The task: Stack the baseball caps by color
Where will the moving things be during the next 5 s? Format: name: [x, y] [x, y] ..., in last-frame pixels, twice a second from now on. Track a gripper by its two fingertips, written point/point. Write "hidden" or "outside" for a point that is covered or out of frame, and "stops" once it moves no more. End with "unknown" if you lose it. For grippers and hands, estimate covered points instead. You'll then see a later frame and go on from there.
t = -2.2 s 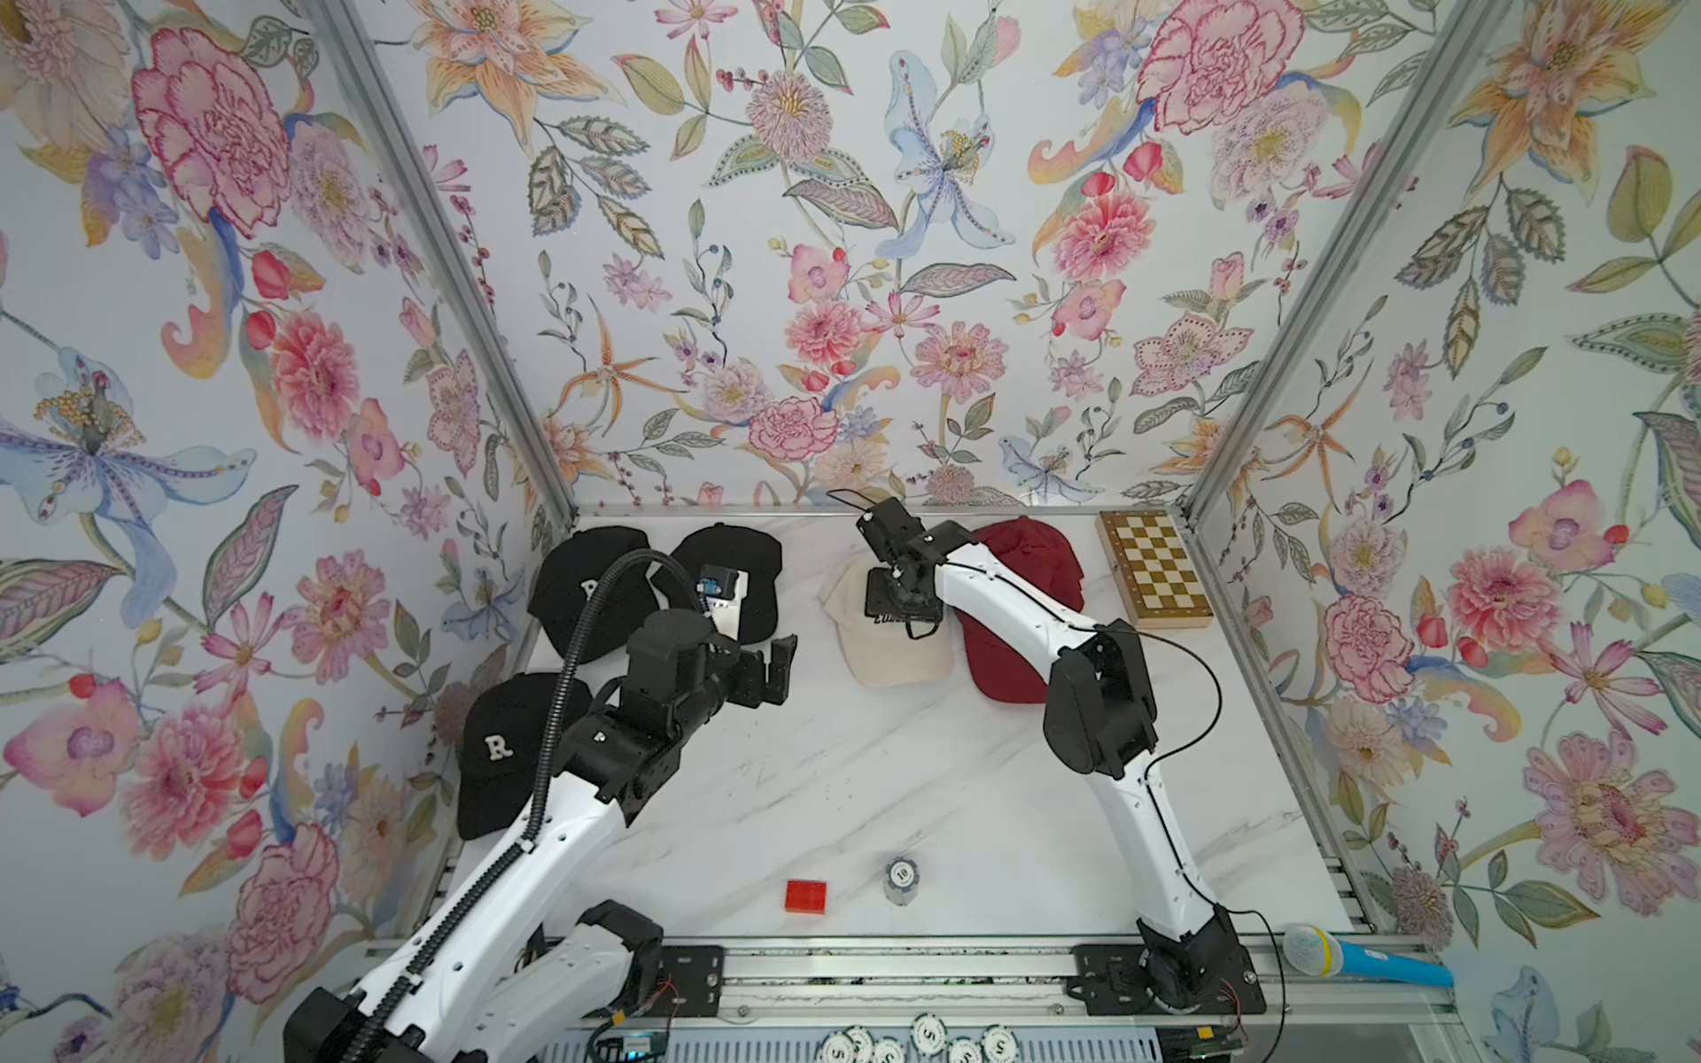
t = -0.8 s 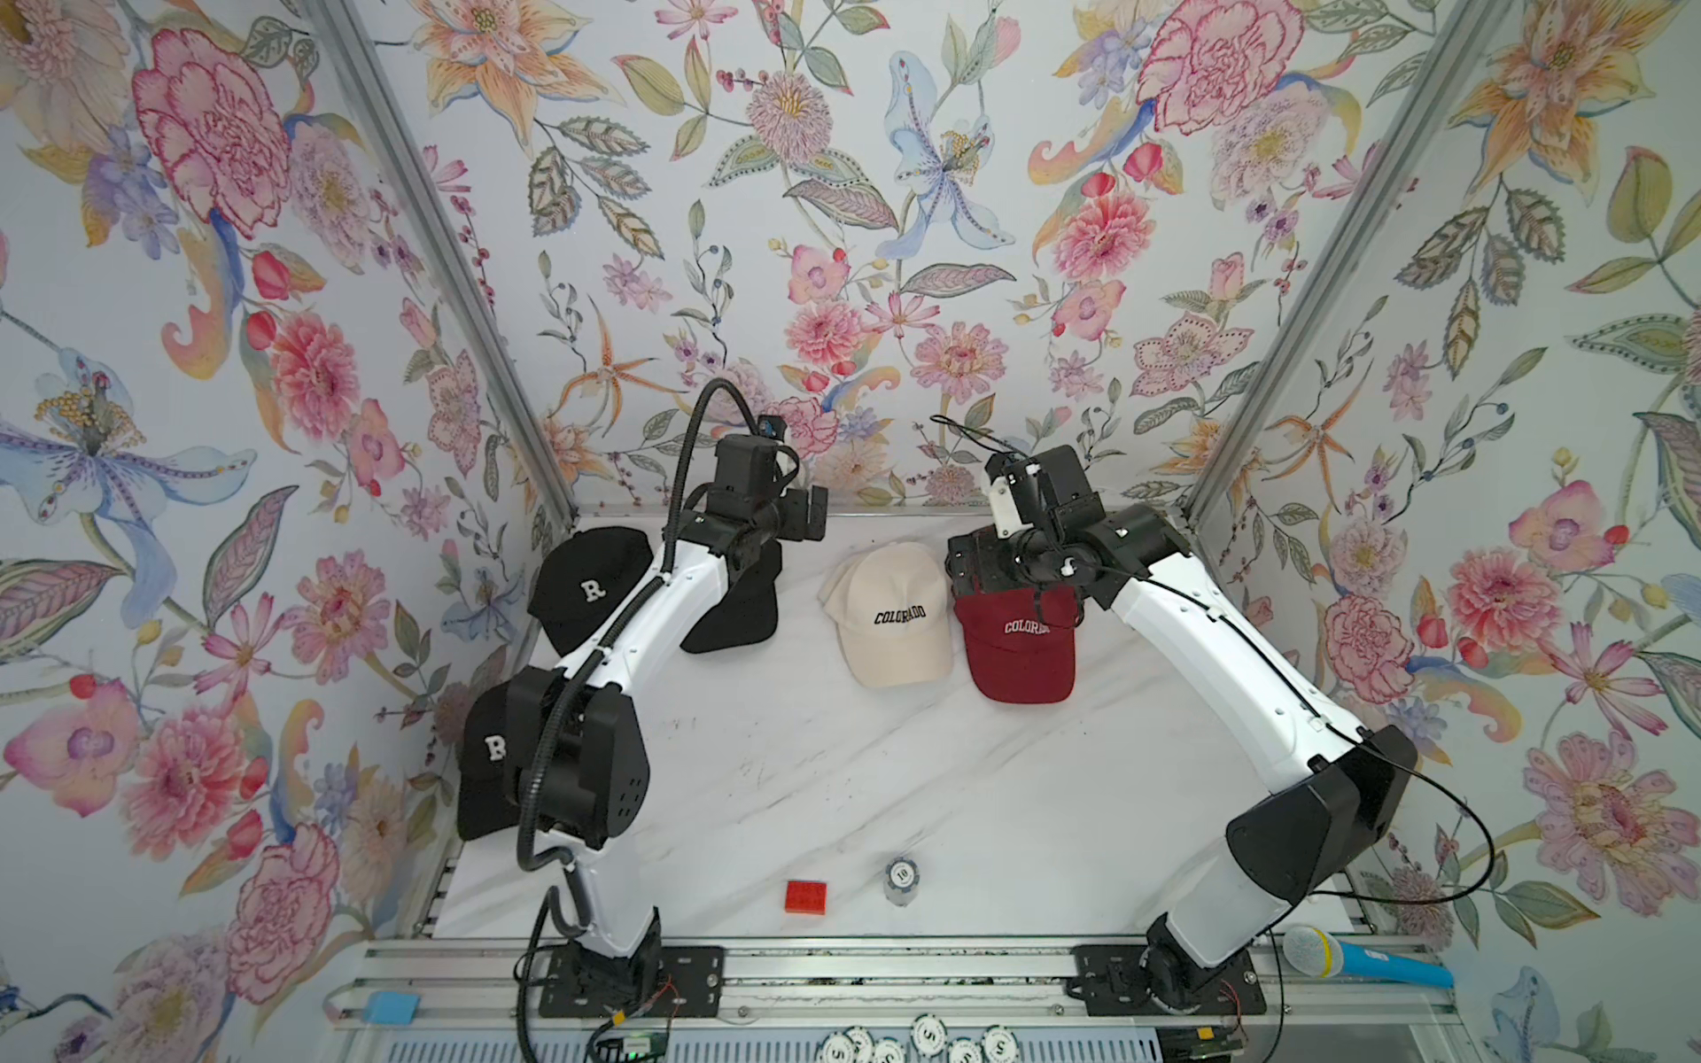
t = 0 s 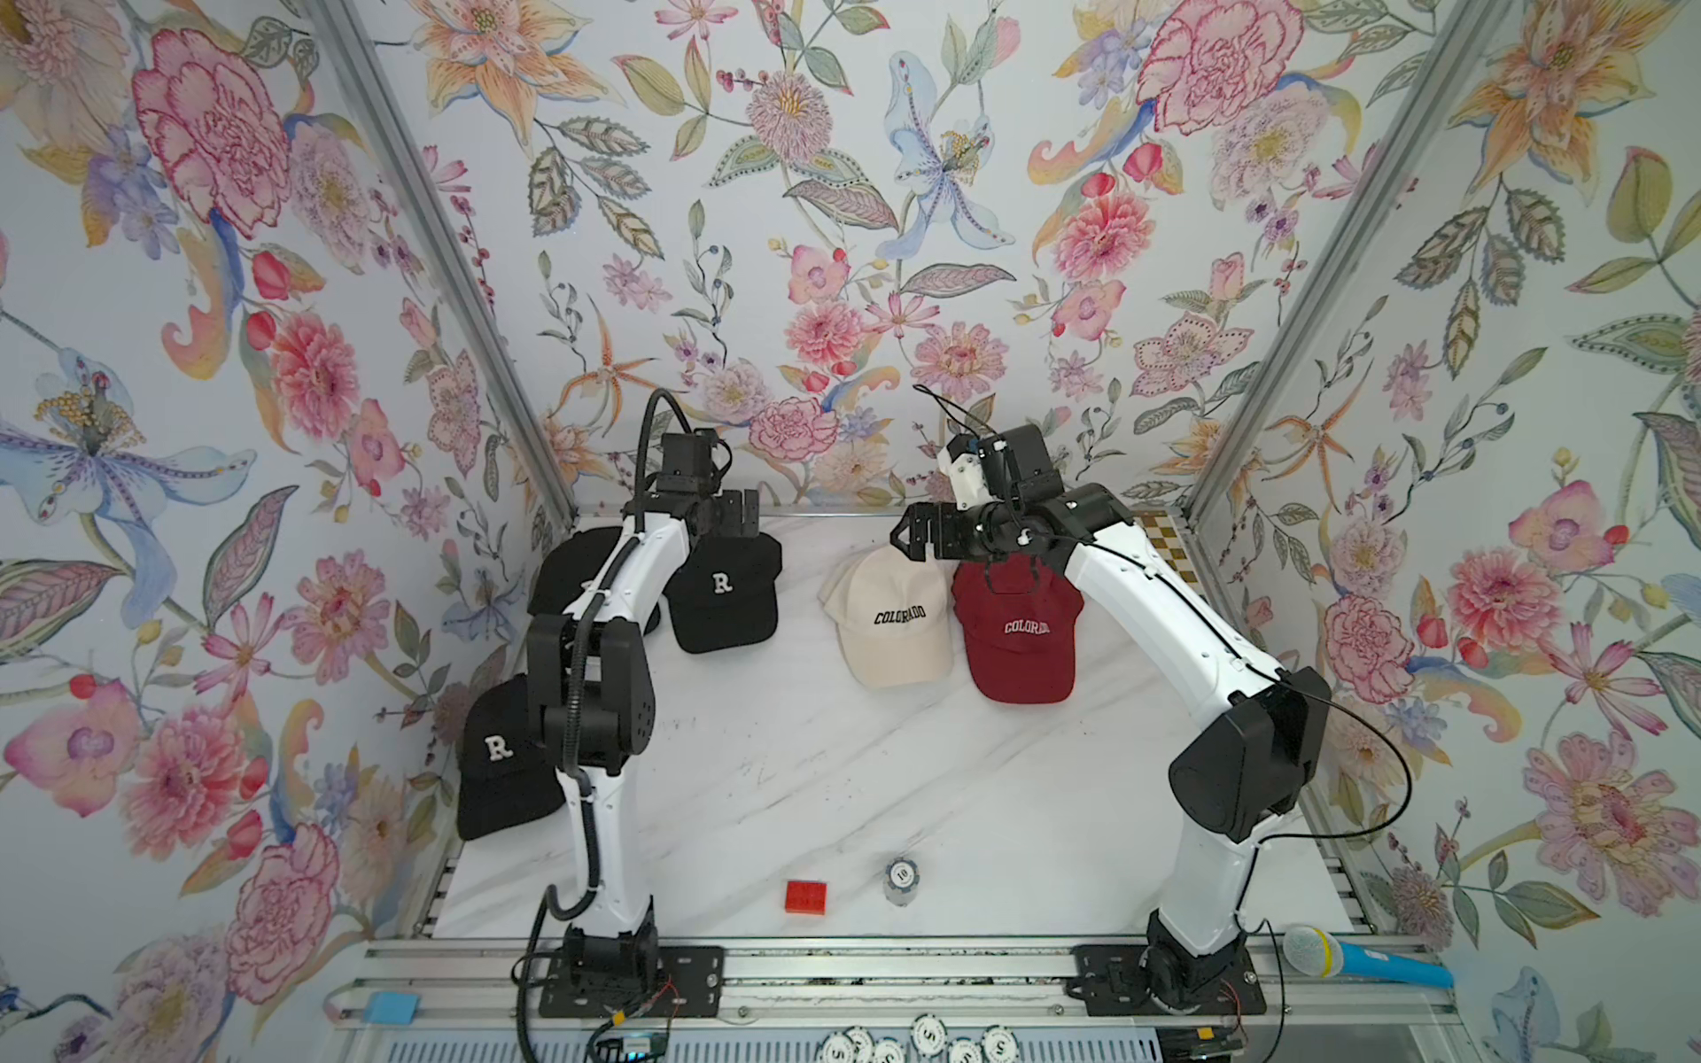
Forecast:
black cap with white R: [723, 587] [723, 587] [723, 587] [733, 586] [740, 585] [747, 585] [746, 587] [744, 607] [747, 626] stops
robot's left gripper: [691, 510]/[750, 509] [692, 526]/[748, 524] [708, 568]/[758, 561] [719, 567]/[759, 560] [731, 573]/[771, 568] [741, 593]/[779, 588] [748, 615]/[785, 611] [760, 639]/[797, 635] [772, 664]/[807, 662] [747, 634]/[801, 630] [665, 611]/[710, 598]
robot's right gripper: [892, 537]/[949, 539] [887, 519]/[943, 525] [892, 543]/[948, 549] [899, 547]/[957, 553] [915, 555]/[972, 562] [927, 551]/[985, 559] [935, 574]/[993, 581] [941, 579]/[999, 586] [943, 582]/[1001, 590] [935, 567]/[992, 575] [931, 551]/[986, 560]

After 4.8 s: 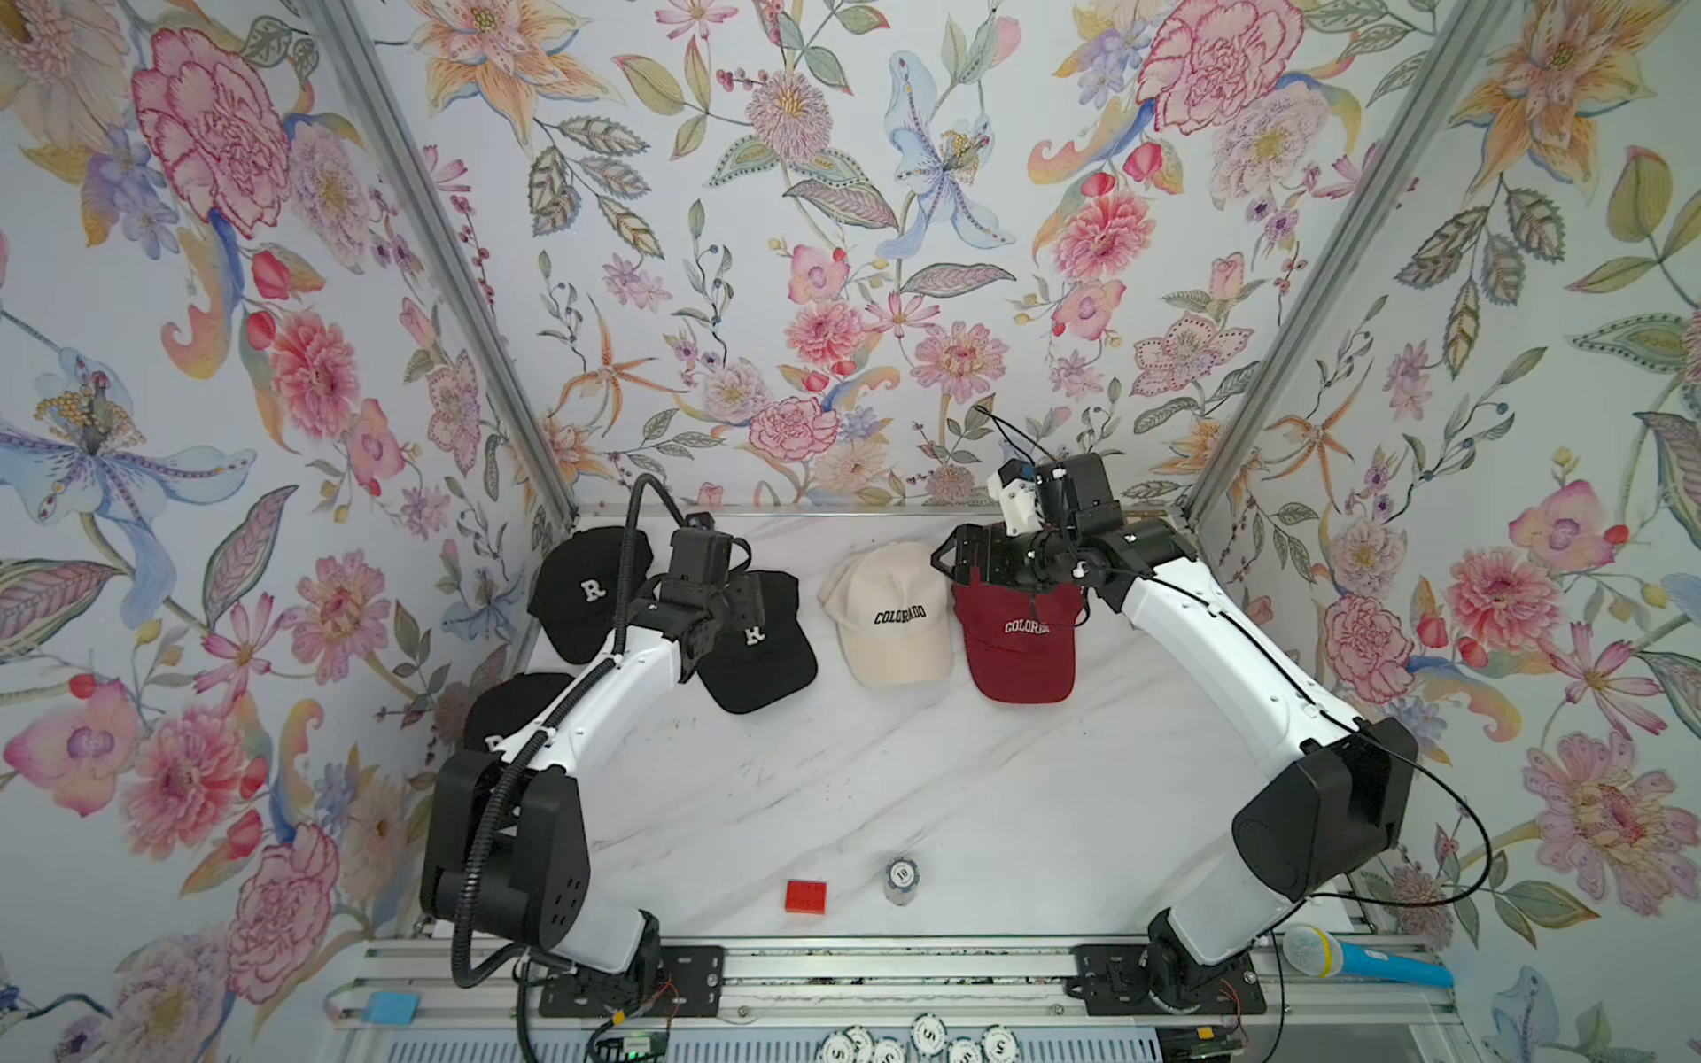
robot's left gripper: [704, 600]/[752, 592] [677, 635]/[712, 626] [689, 591]/[722, 583] [662, 583]/[718, 576] [554, 514]/[619, 499] [607, 519]/[669, 510] [594, 565]/[651, 552] [558, 568]/[615, 548] [544, 574]/[600, 553] [553, 591]/[605, 571] [582, 579]/[583, 579]
robot's right gripper: [933, 559]/[989, 568] [938, 545]/[993, 555] [952, 539]/[1007, 551] [956, 534]/[1010, 547] [932, 507]/[982, 520] [924, 530]/[975, 542] [933, 531]/[982, 545] stops

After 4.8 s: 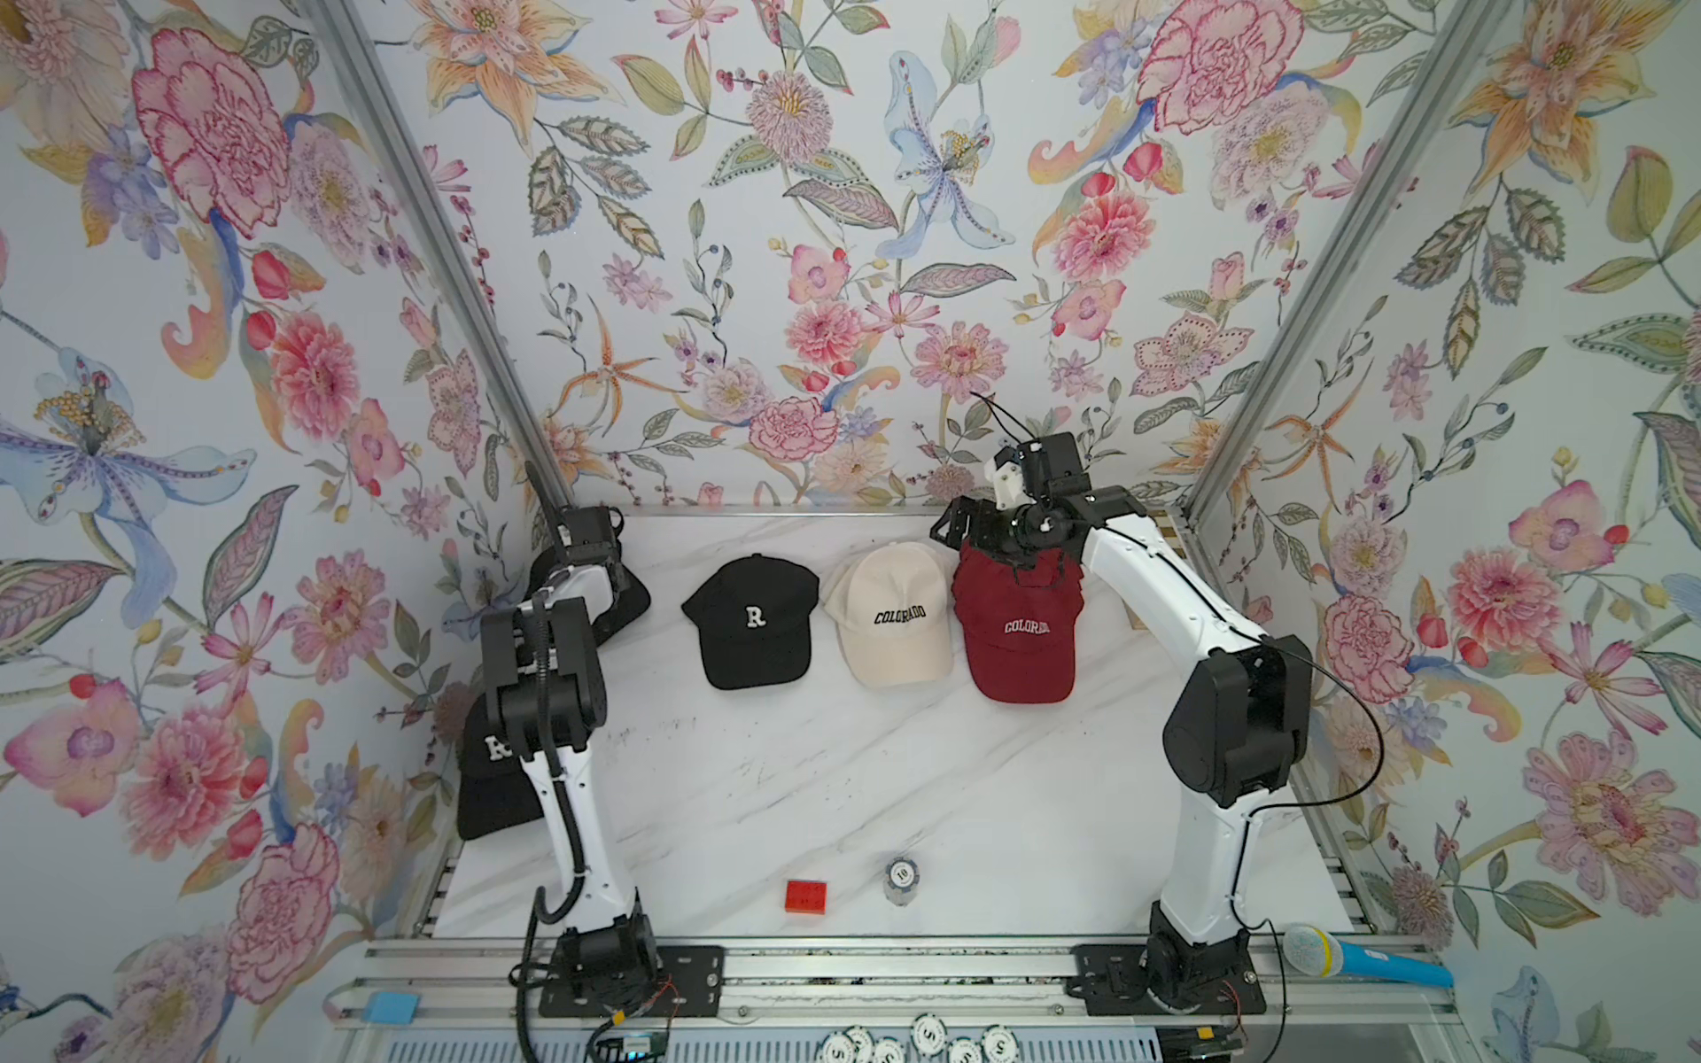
black cap with white R: [590, 590] [590, 593] [620, 568] [671, 557] [719, 562] [741, 593] [750, 618] [756, 642] [758, 648] [763, 640] [763, 627]
robot's left gripper: [571, 583]/[589, 576] [587, 584]/[588, 583] [619, 545]/[620, 545] [662, 543]/[664, 543] [726, 559]/[728, 559] [738, 601]/[740, 601] [754, 611]/[756, 611] [743, 626]/[771, 629] [748, 629]/[772, 632] [760, 629]/[761, 629] [757, 602]/[758, 602]
robot's right gripper: [932, 533]/[983, 549] [938, 542]/[991, 557] [946, 551]/[1000, 564] [950, 554]/[1003, 565] [953, 554]/[1006, 563] [954, 560]/[1006, 569] [954, 556]/[1007, 564] [962, 557]/[1015, 566] [972, 553]/[1025, 563] stops

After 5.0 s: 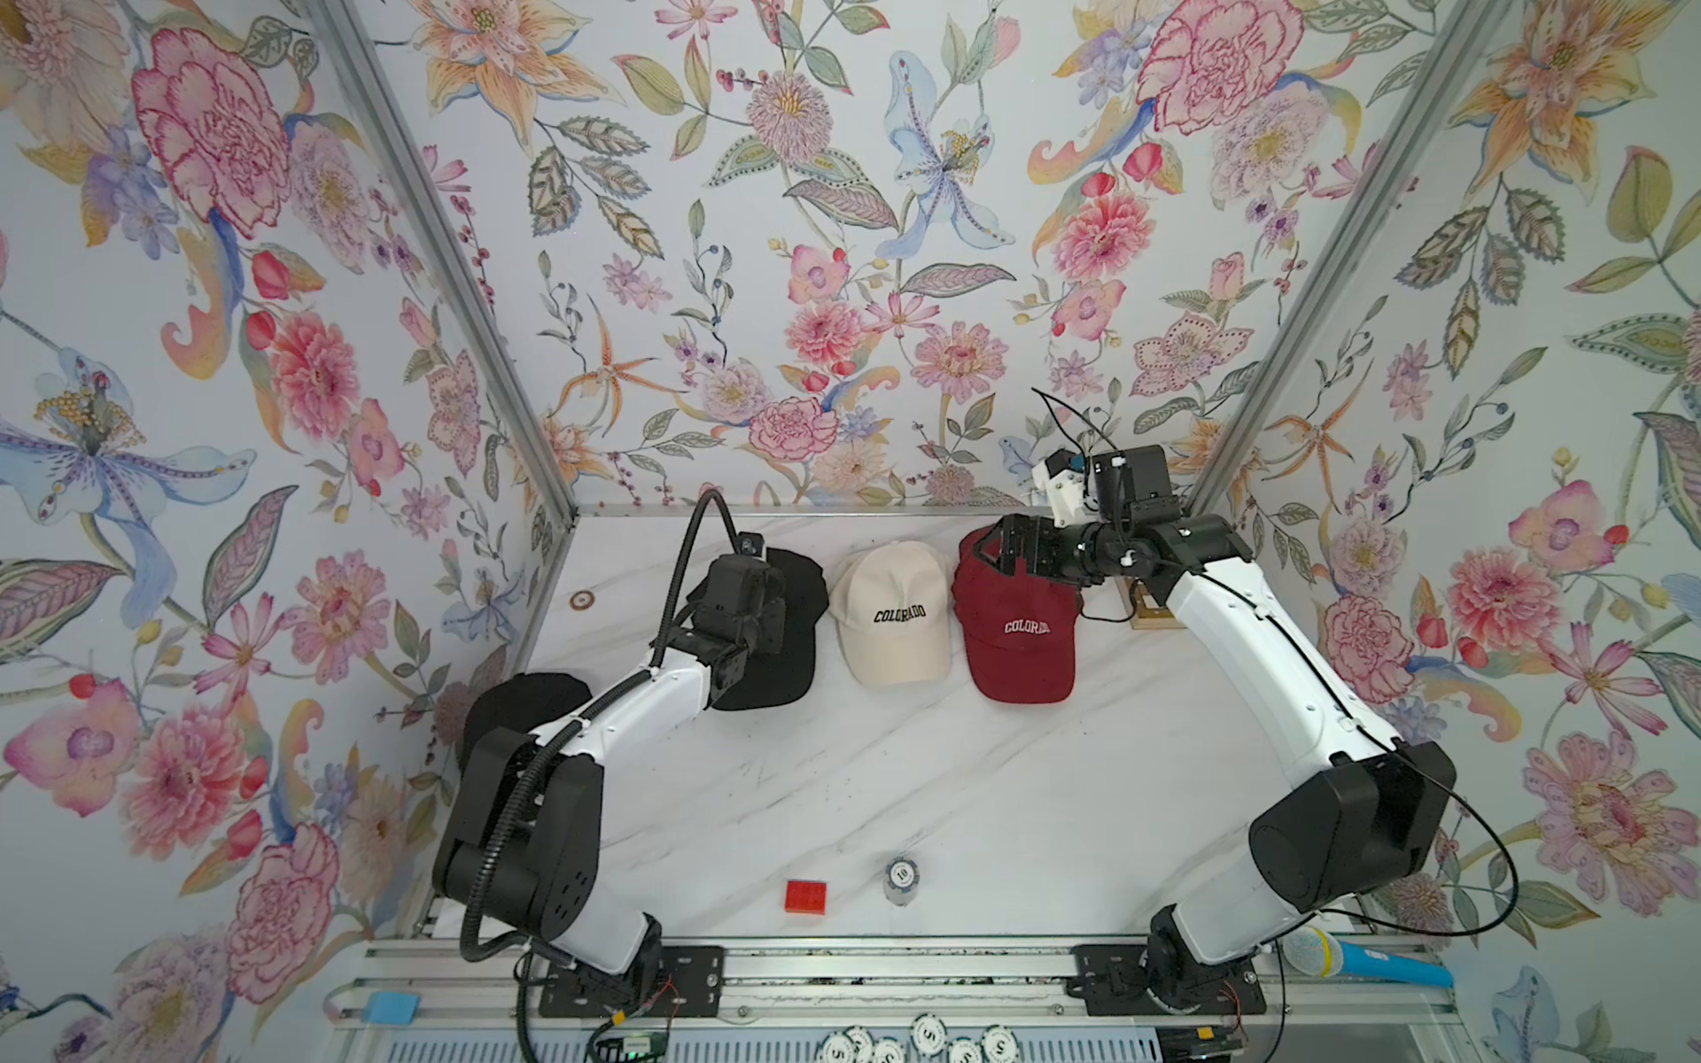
robot's left gripper: [757, 606]/[758, 606] [761, 596]/[761, 596] [749, 599]/[750, 599] [732, 592]/[770, 593] [704, 581]/[761, 580] [585, 653]/[649, 626] [512, 714]/[573, 671] [475, 736]/[534, 687] [462, 749]/[519, 700] [495, 736]/[526, 710] [520, 720]/[521, 720]

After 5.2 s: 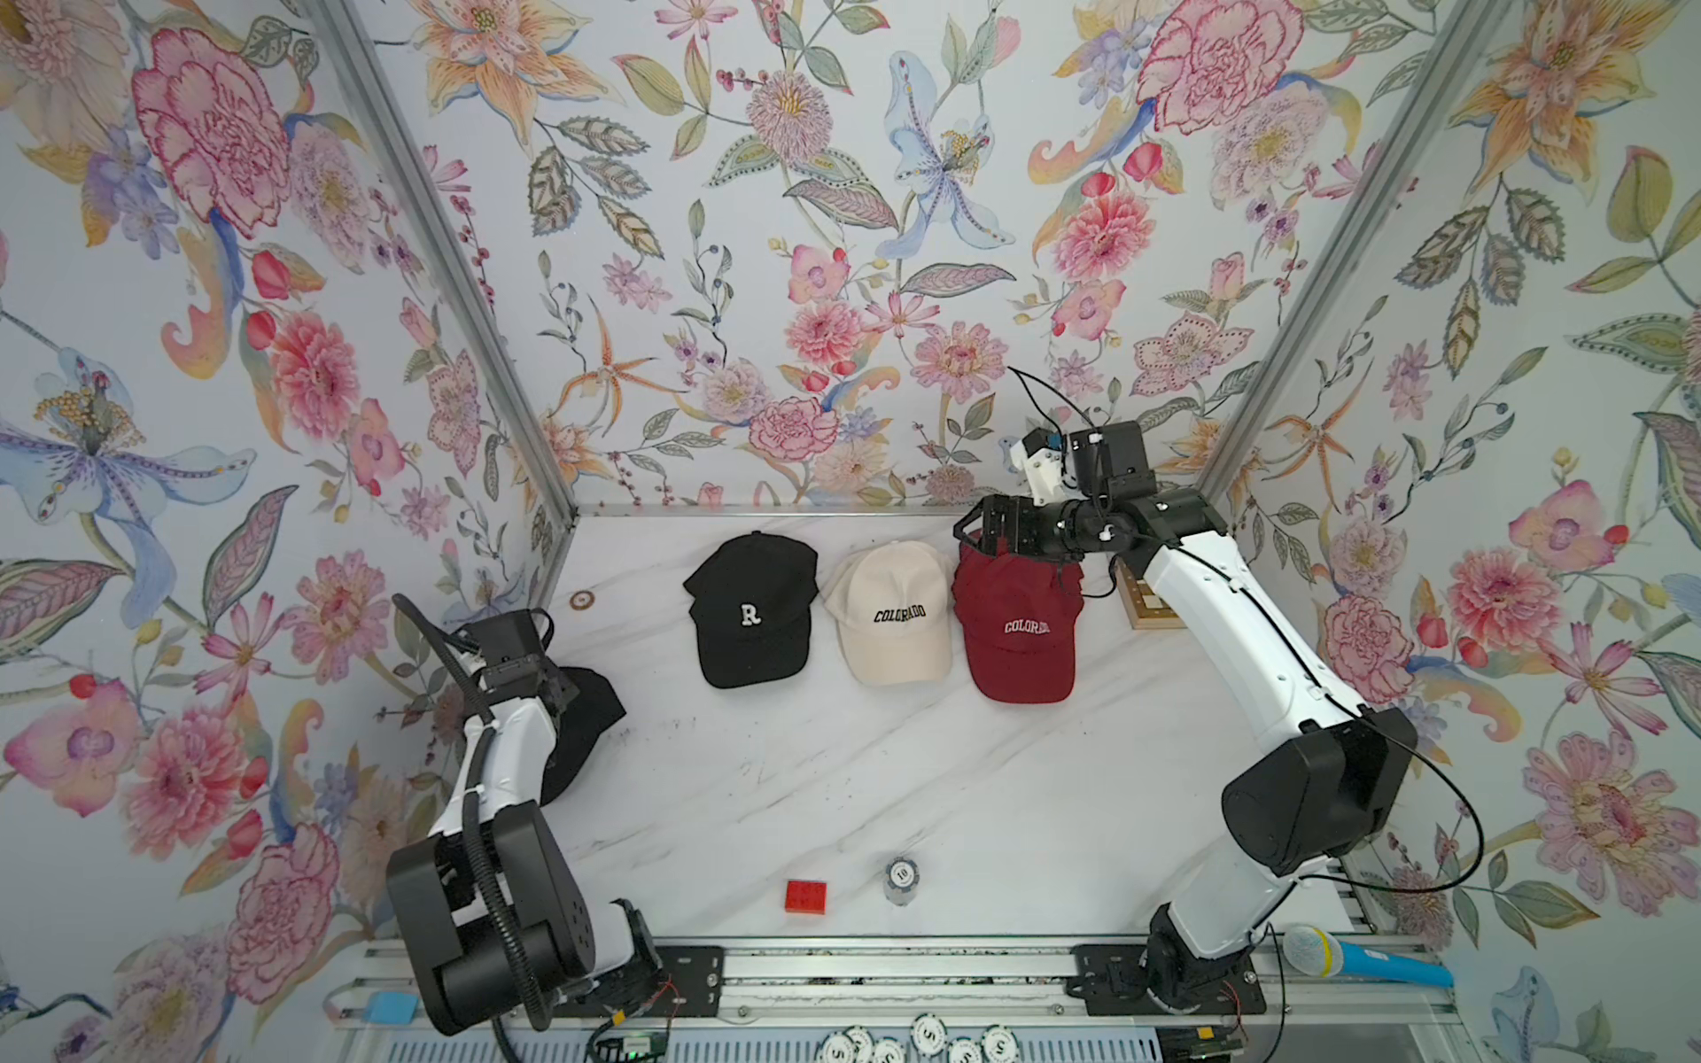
black cap with white R: [553, 728] [610, 686] [669, 631] [715, 615] [742, 601] [747, 598] [747, 598] [755, 595] stops
robot's left gripper: [527, 701]/[528, 701] [588, 656]/[588, 656] [655, 593]/[656, 593] [686, 583]/[687, 582] [722, 580]/[722, 580] [734, 574]/[734, 574] [738, 577]/[738, 576] [747, 574]/[749, 570] [748, 576]/[751, 572] [741, 583]/[759, 564] [689, 585]/[711, 566]
robot's right gripper: [956, 531]/[1008, 538] [956, 535]/[1008, 542] [974, 554]/[1028, 562] [1005, 564]/[1060, 573] [1043, 553]/[1097, 566] [1066, 547]/[1119, 563] [1079, 543]/[1132, 562] [1080, 544]/[1133, 564] [1080, 544]/[1132, 566] [1072, 539]/[1124, 561] [1038, 537]/[1091, 555]

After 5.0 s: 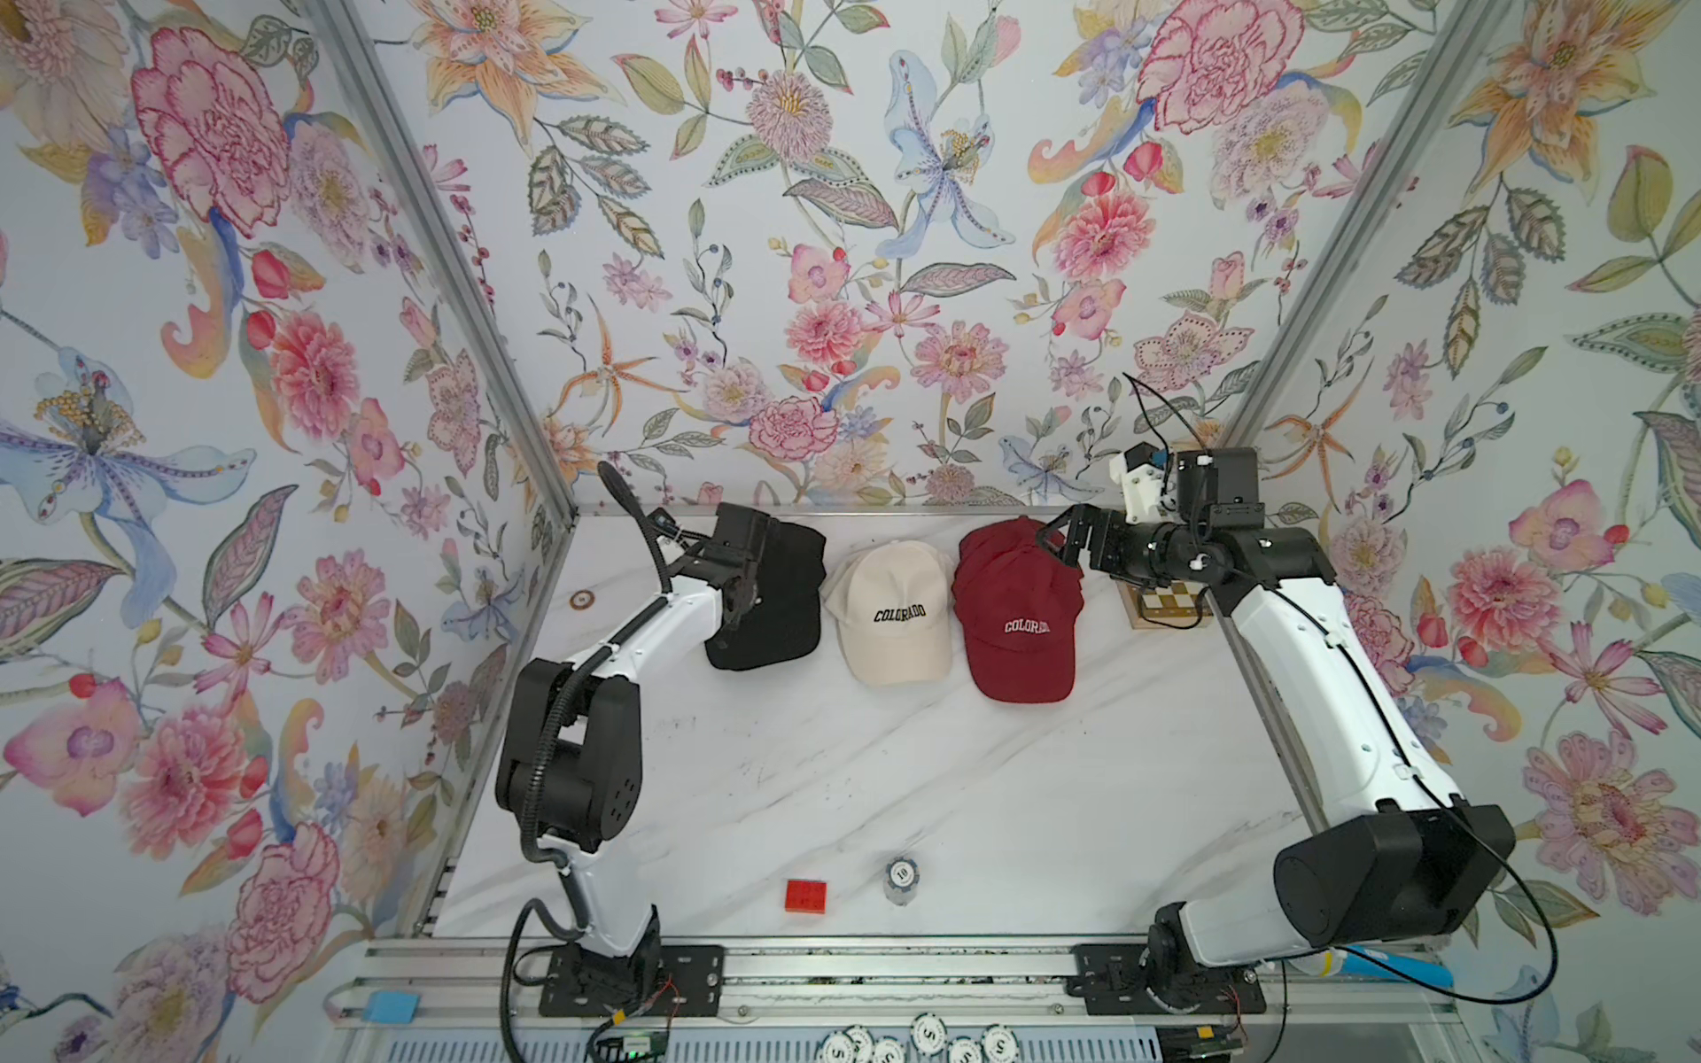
robot's left gripper: [683, 588]/[704, 570] [649, 583]/[665, 573] [672, 566]/[684, 559] [705, 573]/[715, 568] [736, 596]/[745, 592] [715, 610]/[744, 598] [708, 548]/[745, 535] [746, 506]/[804, 495] [620, 574]/[692, 565] [591, 657]/[661, 640] [603, 648]/[672, 636]
robot's right gripper: [1036, 537]/[1089, 554] [1004, 531]/[1060, 546] [1001, 524]/[1059, 540] [996, 527]/[1054, 542] [995, 537]/[1053, 553] [995, 537]/[1053, 553] [994, 540]/[1052, 555] [998, 547]/[1056, 562] [1055, 610]/[1121, 613] [1080, 646]/[1149, 652] [1081, 645]/[1147, 650]

